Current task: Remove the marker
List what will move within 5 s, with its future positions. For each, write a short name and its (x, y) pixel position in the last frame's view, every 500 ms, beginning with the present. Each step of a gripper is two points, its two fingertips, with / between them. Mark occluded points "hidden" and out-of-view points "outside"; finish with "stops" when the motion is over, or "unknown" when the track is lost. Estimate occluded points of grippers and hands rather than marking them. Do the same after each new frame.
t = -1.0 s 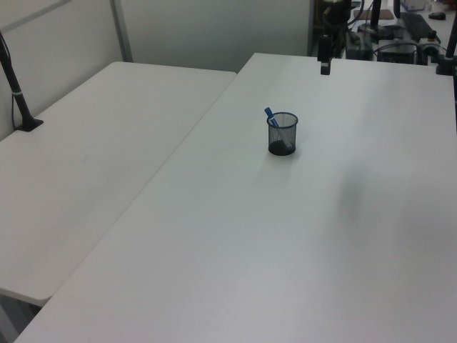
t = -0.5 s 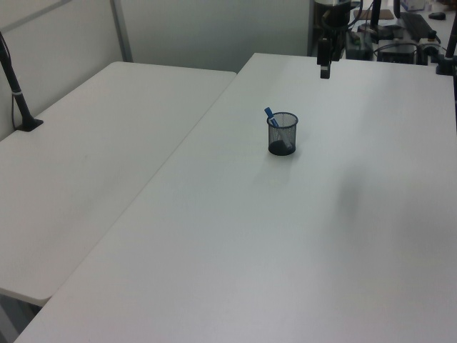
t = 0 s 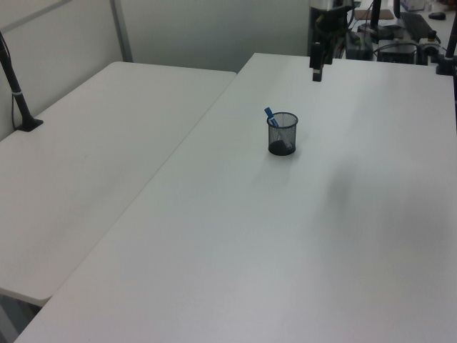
blue and white marker: (279, 129) (279, 129) (279, 129) (279, 129) (279, 128) (278, 128) (282, 105) (287, 94) (289, 135) (290, 162) (285, 164)
gripper: (327, 65)/(317, 81) (303, 81)/(291, 96) (281, 102)/(269, 113) (276, 106)/(266, 114) (272, 113)/(266, 120) (267, 113)/(264, 116) (268, 92)/(265, 94) (276, 75)/(274, 77) (274, 120)/(272, 123) (274, 147)/(271, 150) (271, 138)/(265, 145)

